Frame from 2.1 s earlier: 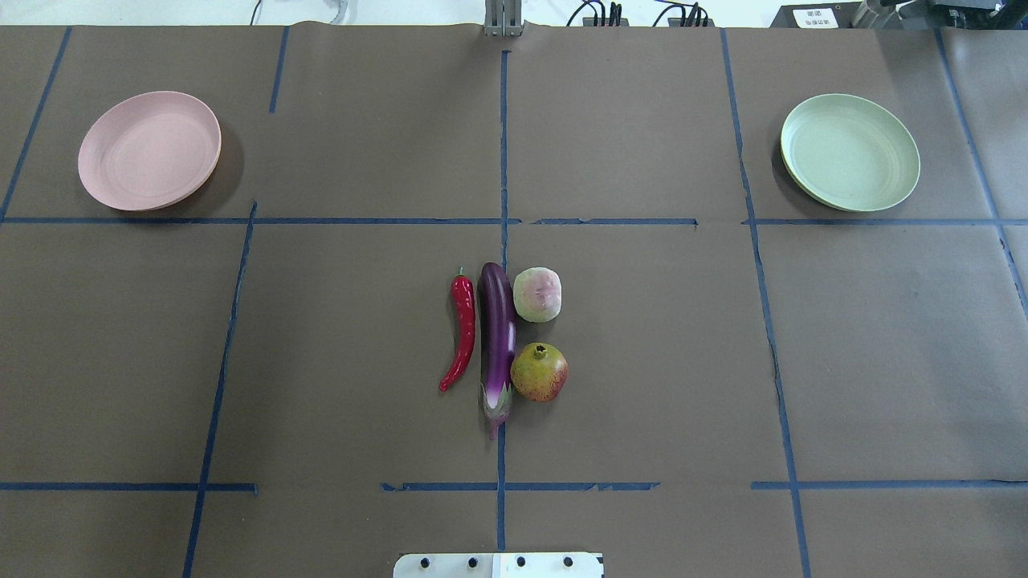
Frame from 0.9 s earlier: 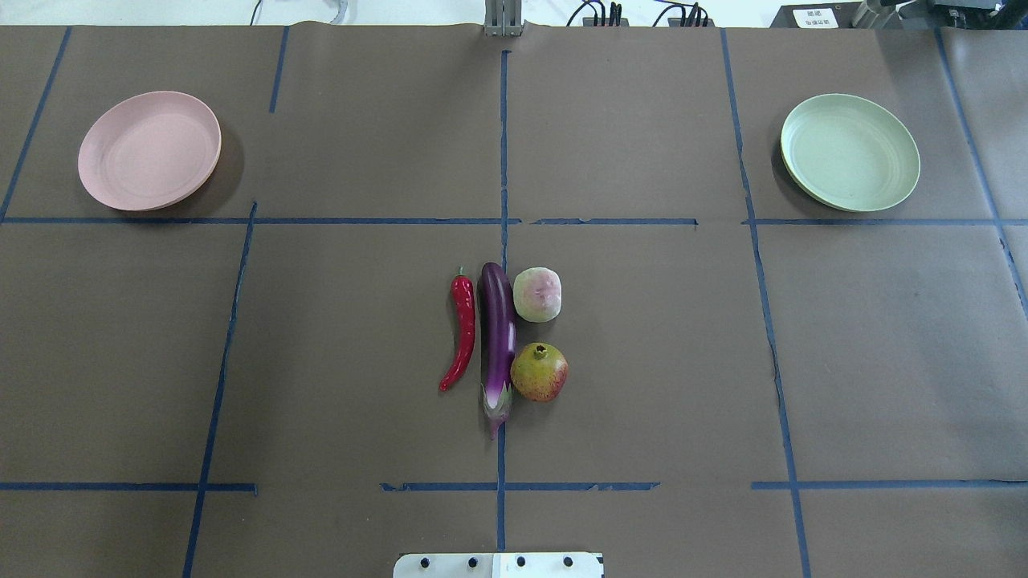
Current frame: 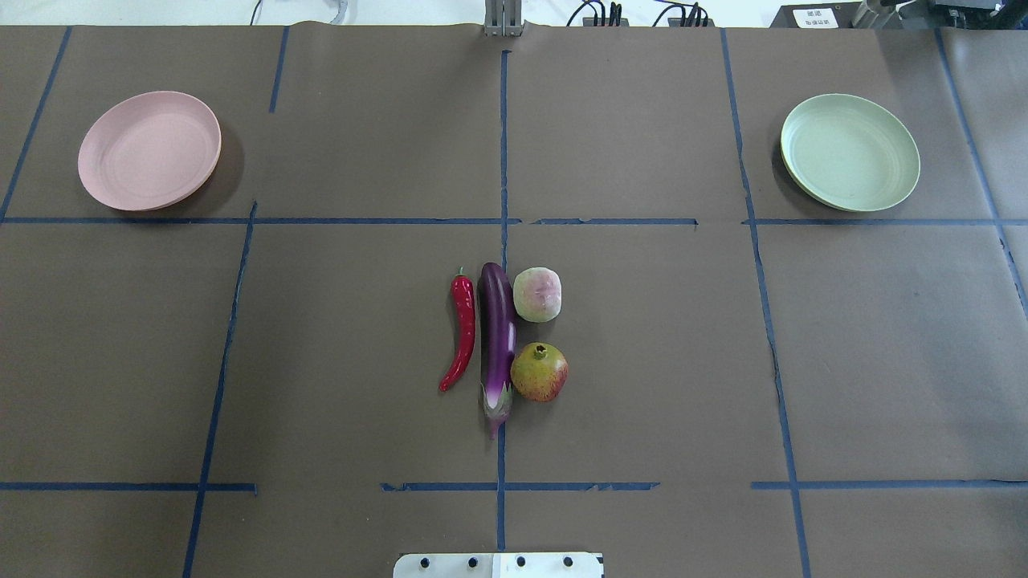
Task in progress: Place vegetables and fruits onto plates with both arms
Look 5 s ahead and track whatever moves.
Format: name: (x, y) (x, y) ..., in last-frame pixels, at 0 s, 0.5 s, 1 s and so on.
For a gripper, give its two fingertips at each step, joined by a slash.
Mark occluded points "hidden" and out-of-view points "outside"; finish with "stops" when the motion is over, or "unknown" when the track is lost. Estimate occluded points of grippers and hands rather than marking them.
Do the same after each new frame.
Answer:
red-yellow pomegranate: (540, 372) (540, 372) (540, 372) (540, 372) (540, 372) (540, 372) (540, 372) (540, 372) (540, 372) (573, 374) (670, 301)
robot's right gripper: outside outside (999, 282)/outside (835, 291)/(900, 310) (640, 339)/(706, 369) (523, 339)/(587, 366) (505, 349)/(565, 372) (511, 359)/(570, 381) (512, 363)/(568, 383) (541, 364)/(592, 383) (632, 309)/(688, 323)

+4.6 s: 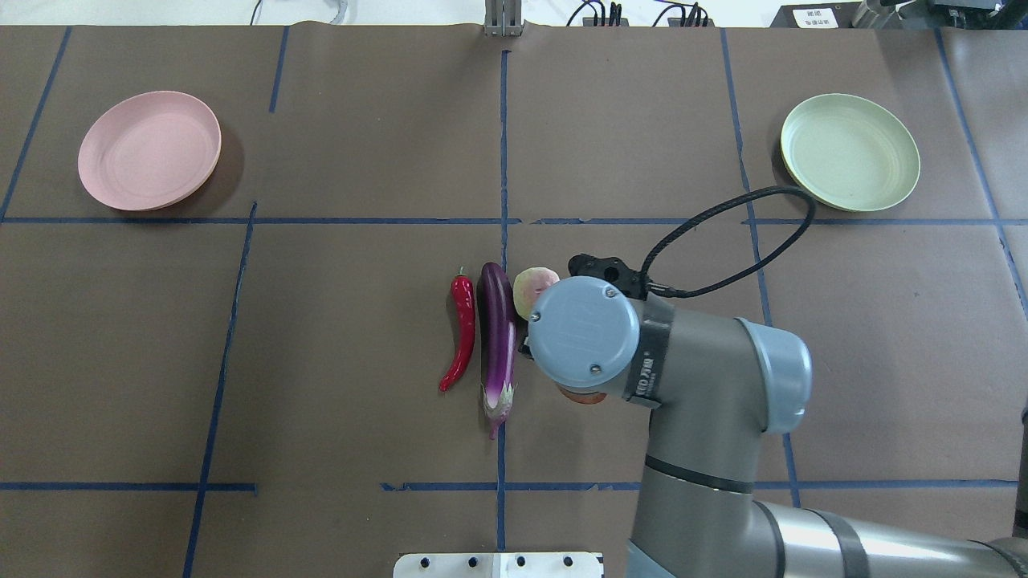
red-yellow pomegranate: (583, 374) (684, 289) (762, 203) (825, 151) (861, 141) (858, 147) (865, 161) (868, 164) (878, 161) (897, 159) hidden
robot's left gripper: outside outside outside outside outside outside (18, 236)/(81, 238) (261, 284)/(324, 284) (401, 368)/(465, 373) (448, 377)/(510, 380) (466, 383)/(525, 385)
robot's right gripper: (554, 362)/(606, 381) (648, 292)/(706, 304) (732, 199)/(788, 201) (798, 144)/(850, 142) (835, 141)/(883, 141) (839, 147)/(886, 148) (835, 128)/(890, 132) (827, 109)/(881, 121) (803, 117)/(858, 133) (754, 149)/(812, 165) (702, 175)/(760, 191)

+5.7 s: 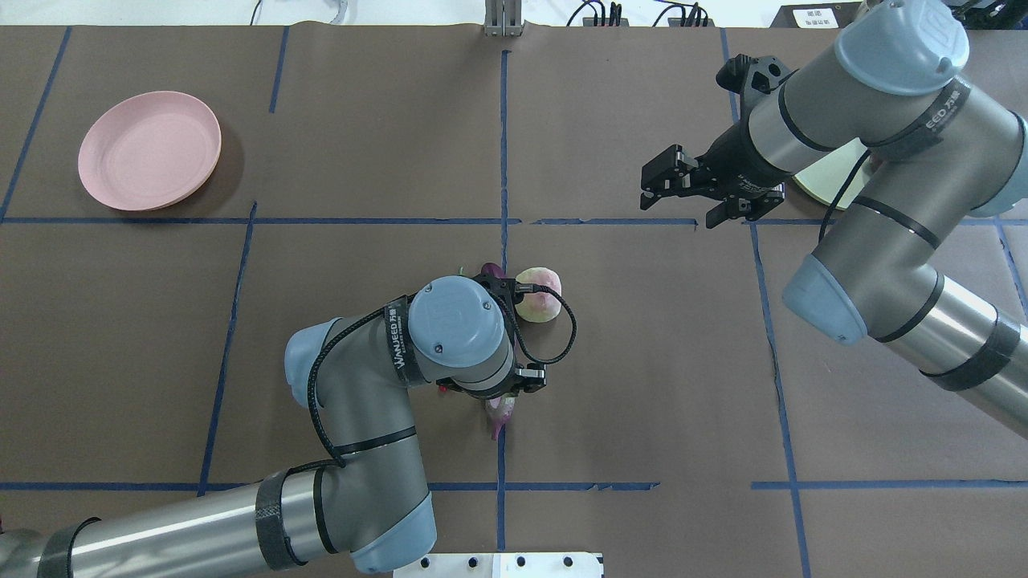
purple eggplant: (498, 344) (460, 284) (332, 184) (219, 111) (164, 110) (134, 117) stops
pale pink peach: (537, 294) (537, 294) (537, 294) (537, 294) (537, 294) (537, 294) (537, 294) (537, 294) (539, 285) (621, 221) (712, 172)
robot's left gripper: (486, 390)/(517, 391) (461, 334)/(479, 333) (335, 231)/(353, 226) (209, 152)/(227, 149) (143, 148)/(161, 147) (114, 145)/(148, 144) (96, 140)/(159, 138) (96, 138)/(159, 135) (116, 143)/(178, 137) (228, 203)/(285, 188) (352, 270)/(409, 255)
robot's right gripper: (643, 205)/(703, 222) (634, 215)/(694, 232) (591, 240)/(651, 261) (573, 266)/(633, 286) (560, 282)/(621, 300) (535, 278)/(595, 296) (518, 276)/(575, 294) (511, 280)/(566, 297) (510, 283)/(557, 299) (581, 219)/(627, 232) (726, 144)/(774, 145)

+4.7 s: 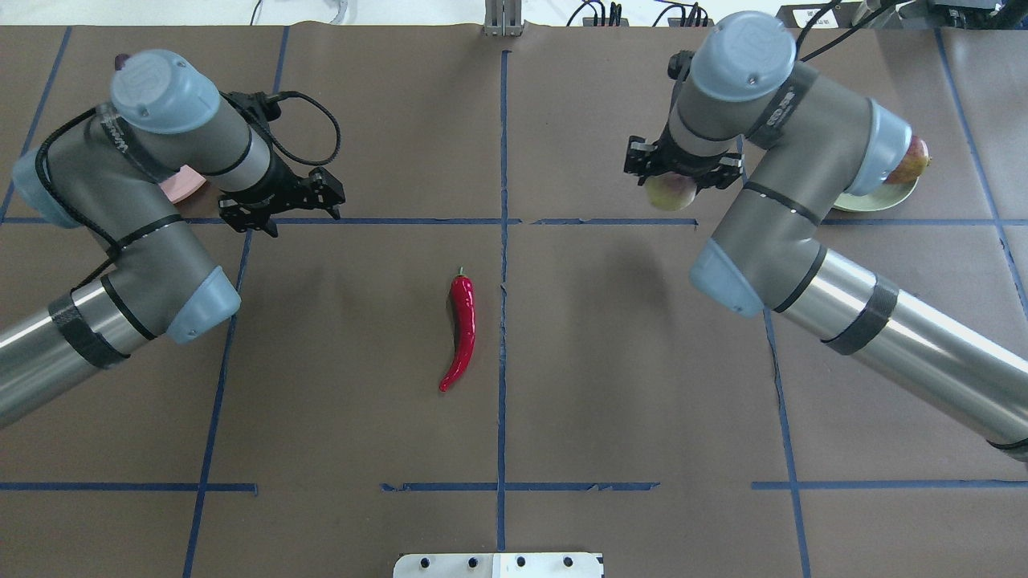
pale pink peach: (670, 185) (744, 163) (817, 141) (839, 138) (832, 136) stops
red chili pepper: (463, 331) (463, 331) (463, 331) (463, 331) (462, 327) (450, 303) (337, 210) (230, 161) (182, 147) (173, 152) (170, 154)
robot's left gripper: (281, 233)/(338, 218) (399, 297)/(457, 282) (447, 328)/(507, 315) (453, 323)/(511, 313) (451, 318)/(499, 312) (450, 285)/(468, 282) (334, 184)/(351, 180) (207, 132)/(224, 127) (170, 129)/(185, 123) (158, 124)/(199, 114) (89, 145)/(149, 142)
robot's right gripper: (644, 181)/(691, 189) (770, 132)/(818, 131) (805, 136)/(850, 136) (810, 143)/(856, 141) (795, 135)/(852, 132) (782, 133)/(838, 132) (788, 151)/(844, 151) (796, 167)/(851, 168) (787, 169)/(843, 172) (801, 176)/(858, 179) (914, 204)/(978, 207)

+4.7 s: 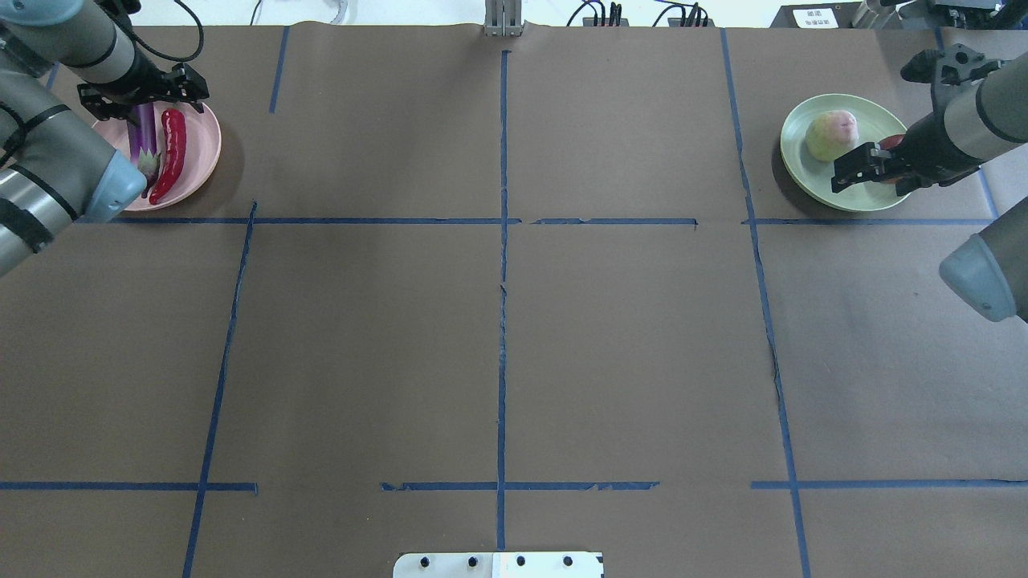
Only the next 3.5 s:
robot's left gripper: (139, 126)/(197, 115) (35, 150)/(97, 152) outside outside outside outside outside outside
robot's right gripper: (838, 188)/(897, 191) (997, 227)/outside outside outside outside outside outside outside

